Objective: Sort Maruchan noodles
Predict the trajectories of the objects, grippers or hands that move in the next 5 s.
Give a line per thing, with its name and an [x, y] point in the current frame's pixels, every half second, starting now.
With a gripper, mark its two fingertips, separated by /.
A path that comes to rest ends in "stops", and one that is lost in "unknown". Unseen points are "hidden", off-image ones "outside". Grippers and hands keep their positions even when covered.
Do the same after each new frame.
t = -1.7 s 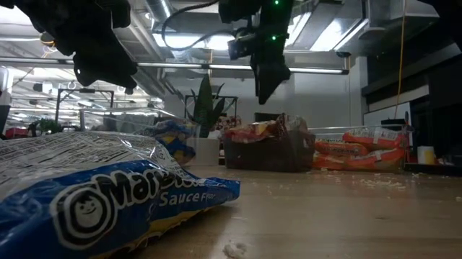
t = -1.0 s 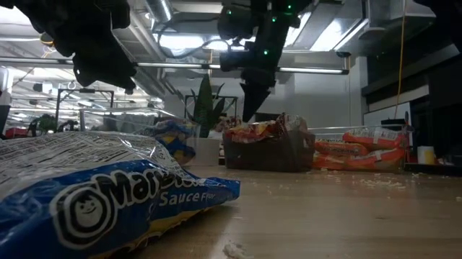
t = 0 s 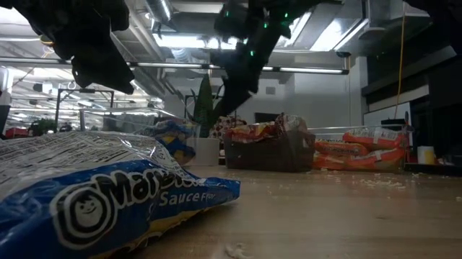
blue Maruchan soy sauce ramen packet: [94, 191] [94, 191] [94, 191] [93, 191] [91, 191] [90, 190] [98, 185] [108, 174] [124, 139] [139, 104] [145, 96]
robot's left gripper: [131, 89]/[131, 78] [128, 89]/[127, 78] [68, 74]/[51, 53] outside outside outside outside outside outside outside outside
robot's right gripper: [221, 114]/[224, 114] [238, 138]/[240, 135] [215, 83]/[216, 95] [172, 49]/[171, 66] [116, 104]/[139, 142] [93, 149]/[128, 179] [82, 151]/[112, 192] [99, 169]/[101, 171] [132, 84]/[132, 84] [149, 45]/[149, 45] [153, 82]/[153, 82]

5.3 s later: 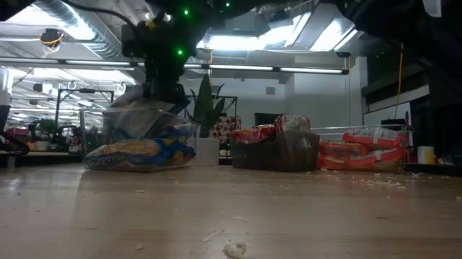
blue Maruchan soy sauce ramen packet: [140, 115] [137, 119] [125, 121] [121, 121] [118, 126] stops
clear bin of blue ramen packets: [140, 140] [139, 140] [129, 138] stops
robot's left gripper: outside outside outside outside outside outside outside outside outside [71, 37]/[53, 15] [90, 53]/[74, 34]
robot's right gripper: [147, 97]/[147, 96] [136, 111]/[134, 100] [133, 65]/[137, 65] [146, 81]/[151, 83] [137, 113]/[143, 112] [184, 24]/[187, 28] outside [310, 0]/[310, 10] [342, 47]/[344, 56] [347, 92]/[350, 101] [347, 96]/[350, 104]

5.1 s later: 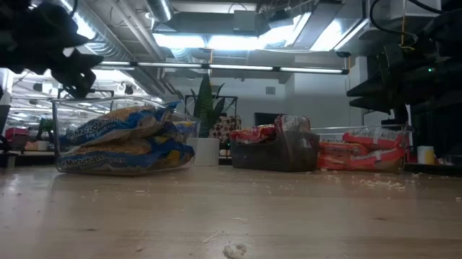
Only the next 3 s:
robot's left gripper: [99, 58]/[85, 42] [121, 74]/[114, 62] stops

